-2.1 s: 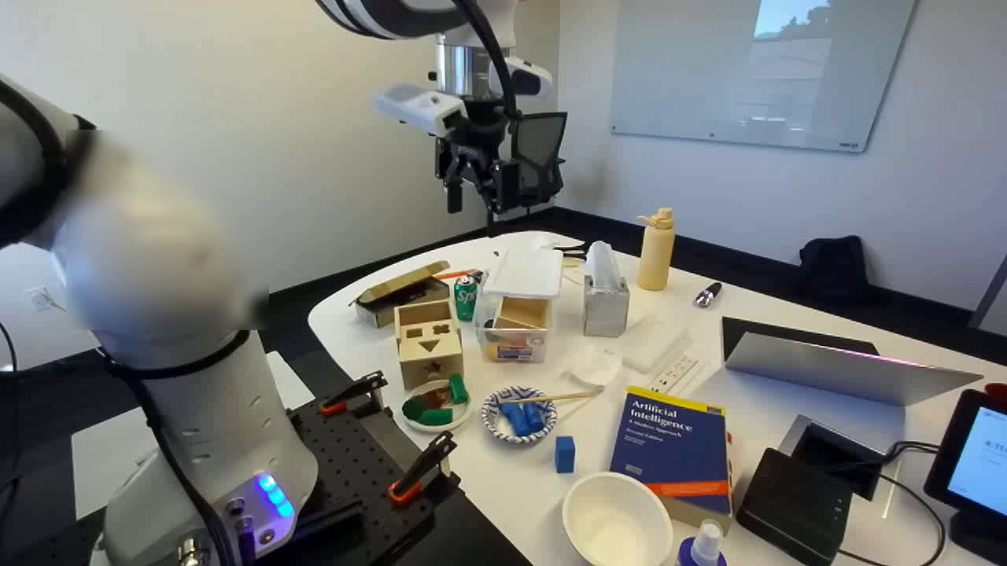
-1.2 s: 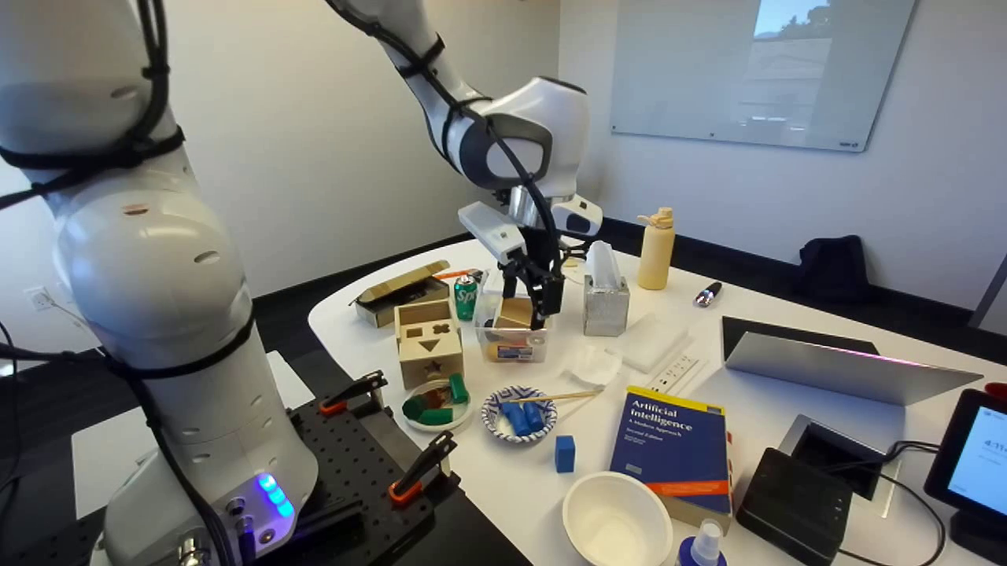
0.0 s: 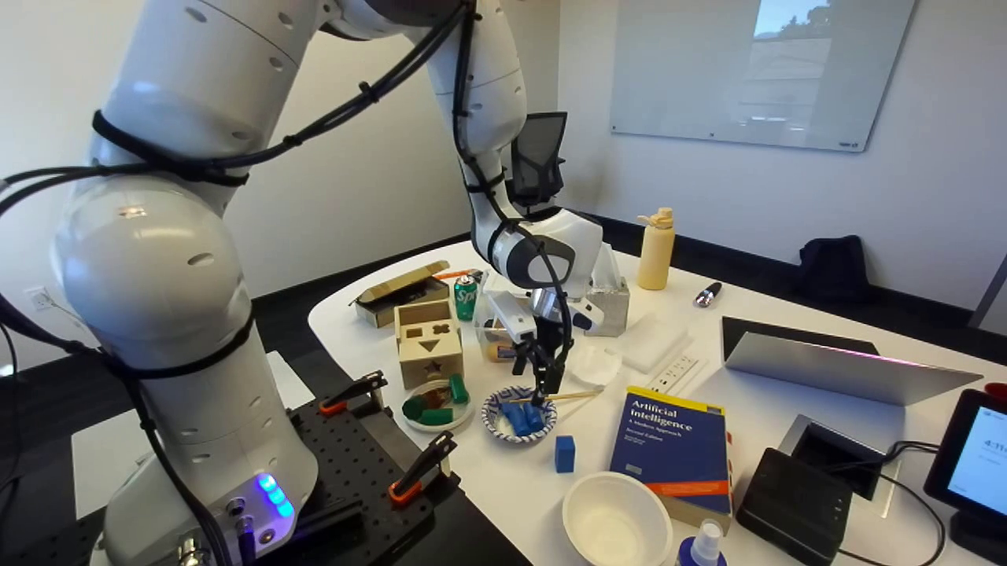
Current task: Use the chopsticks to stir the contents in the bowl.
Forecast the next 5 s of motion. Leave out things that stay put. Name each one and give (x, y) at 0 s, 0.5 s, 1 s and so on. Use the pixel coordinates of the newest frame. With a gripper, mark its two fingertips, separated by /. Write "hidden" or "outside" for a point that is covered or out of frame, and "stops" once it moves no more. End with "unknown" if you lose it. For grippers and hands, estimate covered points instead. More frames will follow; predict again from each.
wooden chopsticks: (552, 398) (552, 398) (553, 397) (554, 397) (556, 395) (559, 382) (547, 364) (488, 335) (468, 353) (472, 380) (478, 398)
gripper: (537, 404)/(518, 376) (539, 414)/(521, 385) (541, 417)/(524, 391) (530, 410)/(522, 399) (529, 409)/(528, 407) (530, 404)/(529, 402) (519, 374)/(518, 372) (452, 319)/(451, 317) (435, 340)/(435, 338) (437, 372)/(437, 369) (450, 389)/(450, 386)

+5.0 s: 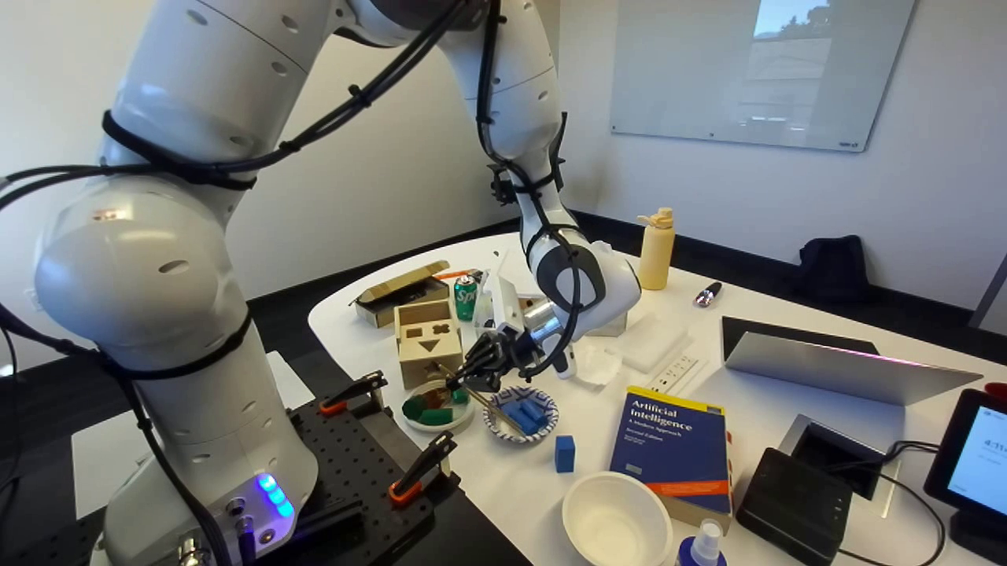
wooden chopsticks: (478, 398) (486, 395) (480, 387) (482, 377) (491, 377) (502, 384) (502, 388) (497, 389) (503, 389) stops
gripper: (450, 389)/(450, 386) (459, 392)/(459, 389) (448, 376)/(448, 373) (448, 367)/(448, 365) (467, 365)/(467, 362) (470, 371)/(470, 368) (471, 377)/(471, 374) (463, 374)/(463, 371) (461, 375)/(461, 373) (482, 381)/(482, 378) (471, 380)/(471, 377)

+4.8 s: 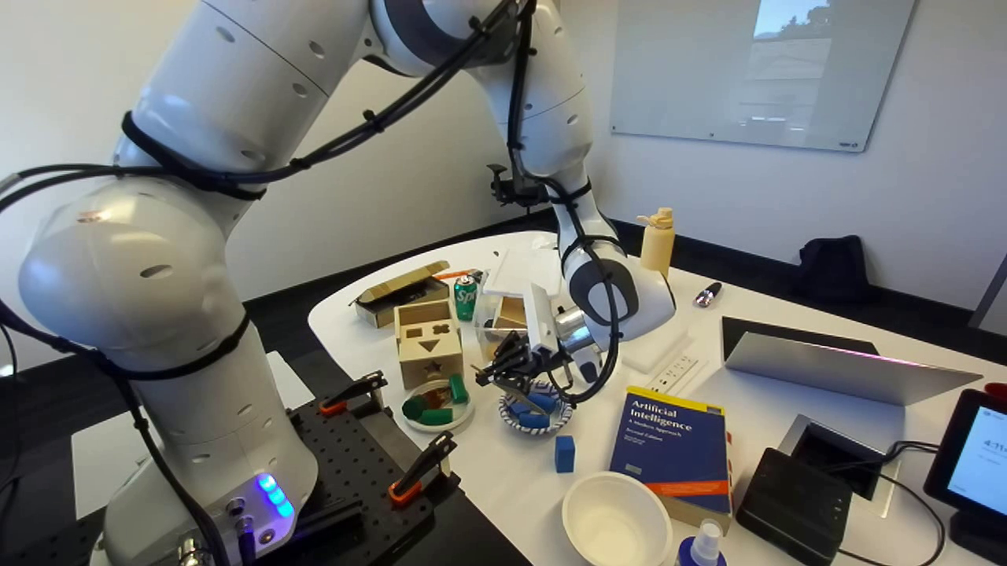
wooden chopsticks: (513, 392) (497, 387) (501, 389) (506, 391) (511, 393) (515, 393) (520, 388) (525, 374) (530, 361) (550, 379) (561, 400)
gripper: (480, 383)/(479, 381) (461, 375)/(461, 372) (478, 375)/(478, 373) (483, 382)/(482, 379) (473, 380)/(472, 378) (483, 382)/(483, 379) (478, 382)/(478, 380) (474, 371)/(473, 368) (488, 346)/(487, 343) (523, 385)/(521, 383) (540, 414)/(538, 412)

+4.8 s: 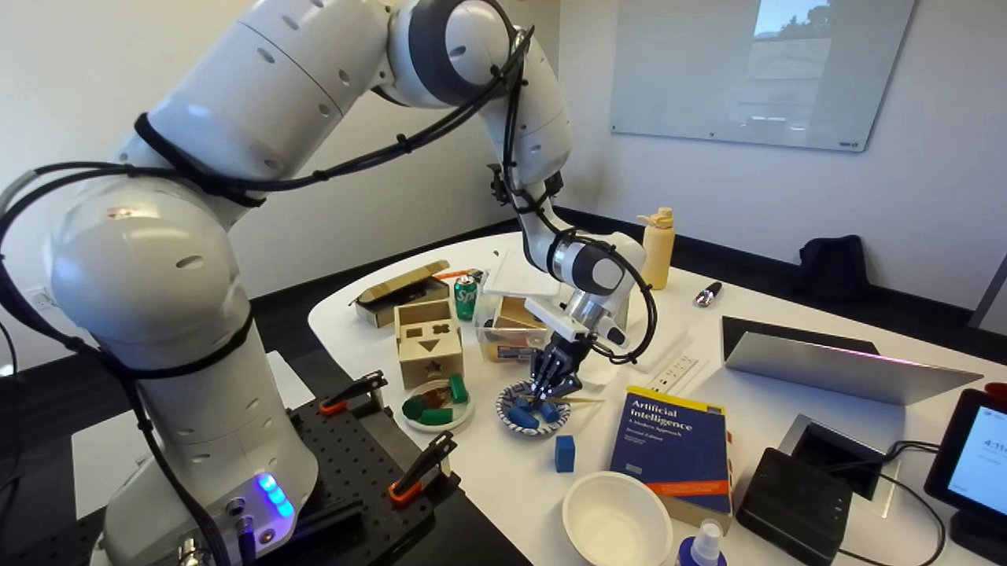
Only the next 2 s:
gripper: (534, 408)/(532, 406) (544, 415)/(542, 413) (549, 419)/(533, 403) (558, 408)/(531, 384) (560, 373)/(533, 350)

